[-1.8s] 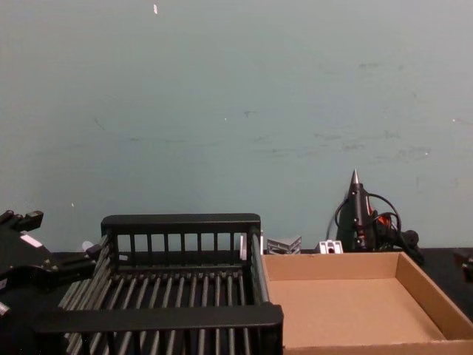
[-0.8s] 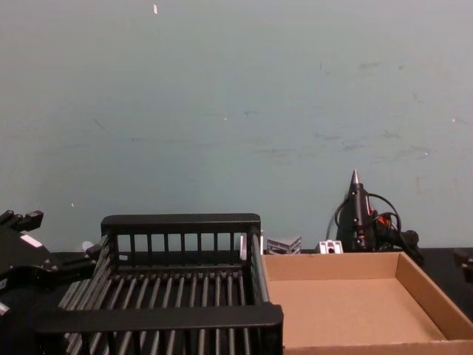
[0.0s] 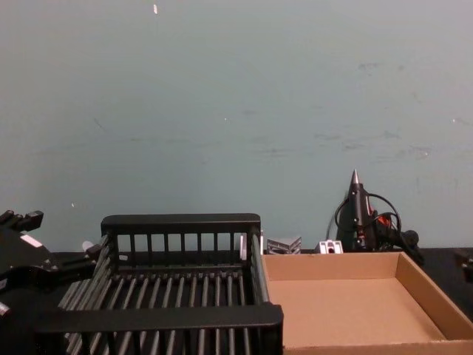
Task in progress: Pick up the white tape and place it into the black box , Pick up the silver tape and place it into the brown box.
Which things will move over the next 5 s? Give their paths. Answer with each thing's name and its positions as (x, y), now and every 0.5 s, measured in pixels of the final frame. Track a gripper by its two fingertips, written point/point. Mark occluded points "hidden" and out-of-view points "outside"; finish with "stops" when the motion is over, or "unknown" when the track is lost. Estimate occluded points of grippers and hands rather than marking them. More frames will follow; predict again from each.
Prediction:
right gripper: (464, 271)/(456, 257) (465, 261)/(460, 250) (466, 254)/(463, 246) outside outside outside outside outside outside outside outside

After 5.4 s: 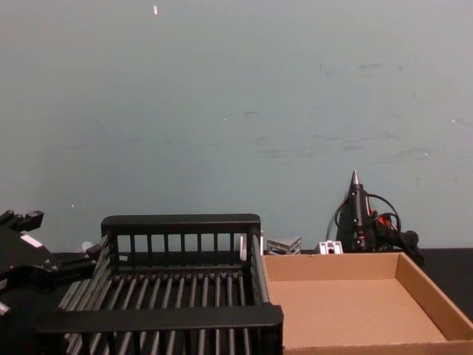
white tape roll: hidden hidden hidden (437, 328) (387, 262) (296, 215) (231, 218) (191, 245) (186, 265) (194, 304) (194, 305)
right gripper: outside outside outside (458, 312)/(463, 304) (402, 237)/(411, 229) (312, 192)/(320, 185) (247, 196)/(255, 189) (207, 223)/(215, 216) (199, 231)/(210, 221) (191, 236)/(216, 214) (187, 234)/(229, 205)

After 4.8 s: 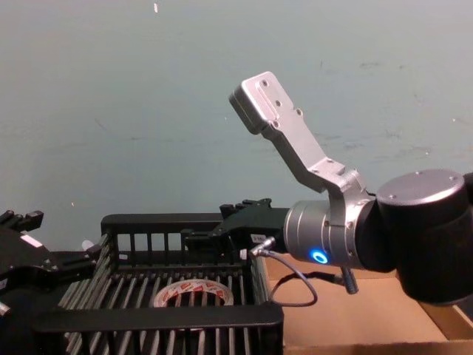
right gripper: (183, 237)/(222, 211) (193, 230)/(239, 196) (270, 231)/(320, 201) (337, 243)/(388, 219) (367, 298)/(409, 287) (372, 337)/(412, 334) (362, 354)/(403, 354) (354, 354)/(394, 354) (361, 354)/(399, 354) (364, 354)/(405, 354) outside

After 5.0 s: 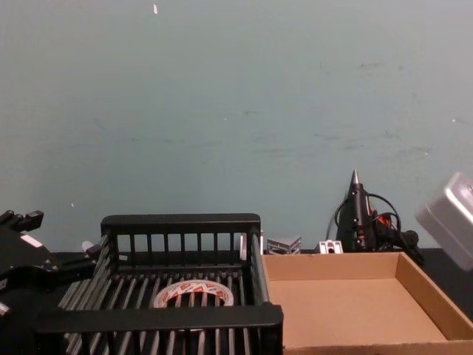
silver tape roll: hidden hidden hidden hidden hidden hidden hidden (355, 273) (352, 233) (339, 244) (329, 269)
right gripper: outside outside outside outside outside outside (377, 354)/(386, 354) (362, 271)/(371, 262) (358, 213)/(367, 206) (345, 228)/(353, 222) (334, 255)/(342, 248)

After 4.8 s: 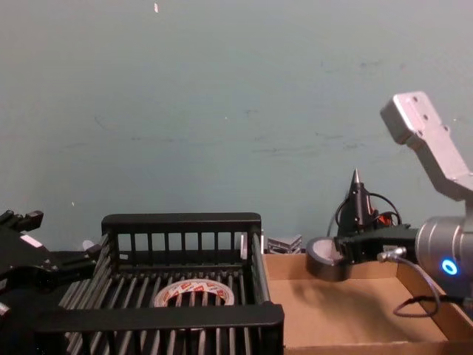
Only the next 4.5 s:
silver tape roll: (329, 260) (328, 283) (330, 294) stops
right gripper: (336, 246)/(342, 240) (333, 267)/(341, 261) (330, 268)/(345, 260) (320, 271)/(353, 258) (313, 271)/(359, 253) (320, 250)/(368, 232) (345, 218)/(402, 198) (366, 240)/(426, 217) (367, 253)/(428, 231) (367, 252)/(428, 230)

